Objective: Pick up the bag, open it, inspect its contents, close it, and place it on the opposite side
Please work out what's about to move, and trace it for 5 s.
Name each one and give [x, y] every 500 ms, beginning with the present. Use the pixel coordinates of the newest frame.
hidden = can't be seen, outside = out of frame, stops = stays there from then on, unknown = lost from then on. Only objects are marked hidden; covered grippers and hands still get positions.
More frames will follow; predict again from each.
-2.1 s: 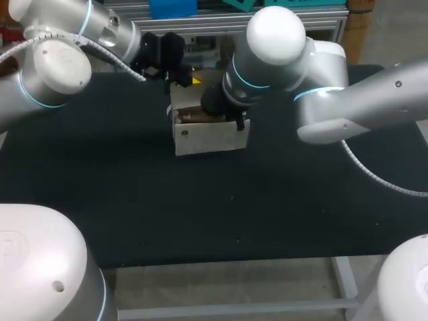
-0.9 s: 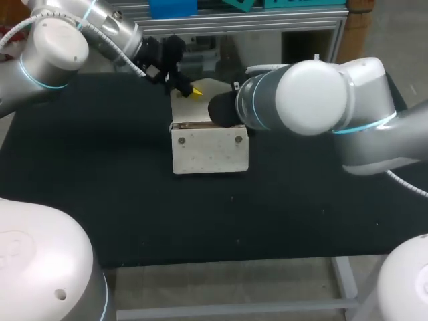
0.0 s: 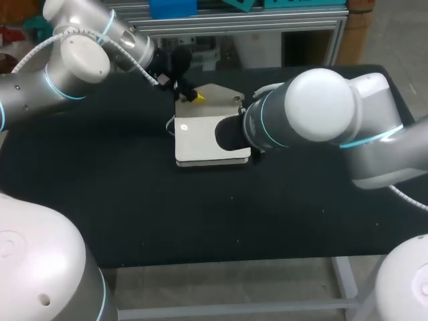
white flap handbag: [211, 127] [211, 129] [212, 129] [212, 128] [212, 128] [213, 129] [213, 130] [213, 131] [213, 132] [213, 136] [213, 141]
robot's left gripper: [200, 96] [199, 101] [202, 100] [201, 98] [201, 99] [202, 100] [202, 102] [202, 103] [202, 104] [202, 115] [203, 128]
robot's right gripper: [240, 132] [240, 148] [244, 154] [244, 153] [244, 154] [240, 148] [237, 144] stops

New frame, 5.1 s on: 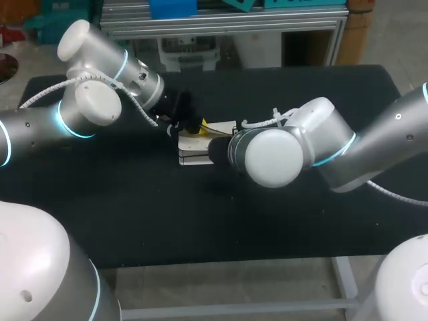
robot's left gripper: [204, 129] [203, 126] [201, 121] [201, 133] [202, 131] [200, 126] [200, 139] [200, 132] [197, 126] [191, 123] [190, 119]

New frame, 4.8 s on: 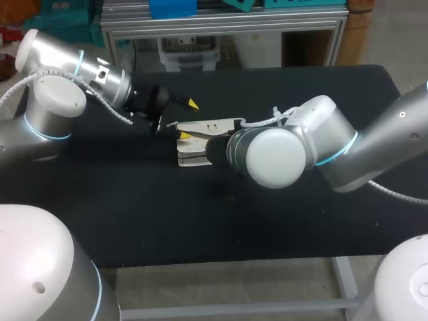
robot's left gripper: [190, 120] [184, 115] [174, 111] [176, 108] [174, 103] [173, 107] [171, 106] [180, 117] [174, 120] [173, 123] [176, 126]
robot's right gripper: [233, 144] [241, 139] [250, 122] [254, 120] [265, 98] [267, 93] [269, 93] [262, 99] [267, 101] [257, 116] [253, 122]

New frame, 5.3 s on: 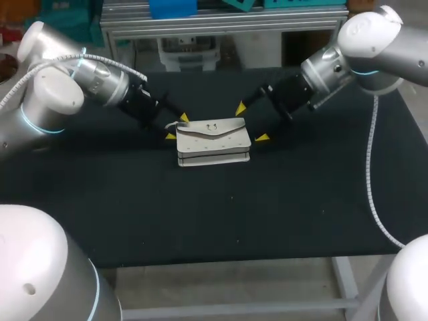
robot's right gripper: [250, 126] [248, 122] [241, 121] [239, 126] [239, 128] [243, 125] [242, 128] [245, 127] [241, 128] [240, 128] [241, 132]

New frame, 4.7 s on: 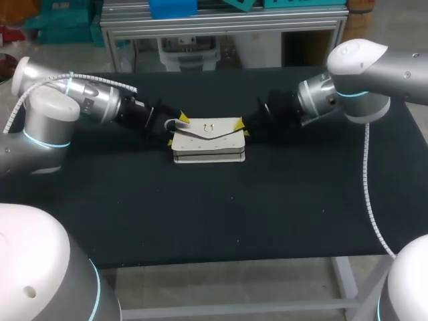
white flap handbag: [209, 140] [209, 140] [210, 140] [210, 140] [211, 140] [212, 139] [213, 138] [212, 137] [201, 134] [185, 129] [176, 124]
robot's left gripper: [180, 131] [179, 137] [177, 133] [179, 131] [180, 137] [181, 135] [179, 134] [182, 138] [171, 129] [148, 125] [147, 123]
robot's right gripper: [239, 131] [241, 134] [245, 125] [242, 127] [242, 133] [246, 127] [250, 123] [255, 129] [261, 131] [268, 131] [272, 128]

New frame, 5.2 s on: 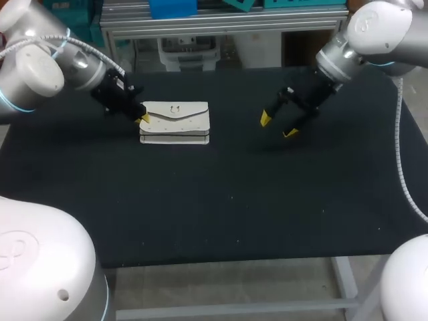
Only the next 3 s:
white flap handbag: [175, 123] [145, 116] [116, 109] [95, 104] [82, 102] [73, 101] [70, 102]
robot's left gripper: [144, 118] [115, 111] [86, 106] [63, 100] [48, 97] [42, 99] [39, 100]
robot's right gripper: [277, 127] [306, 115] [317, 111] [320, 109] [325, 108] [327, 108] [335, 99]

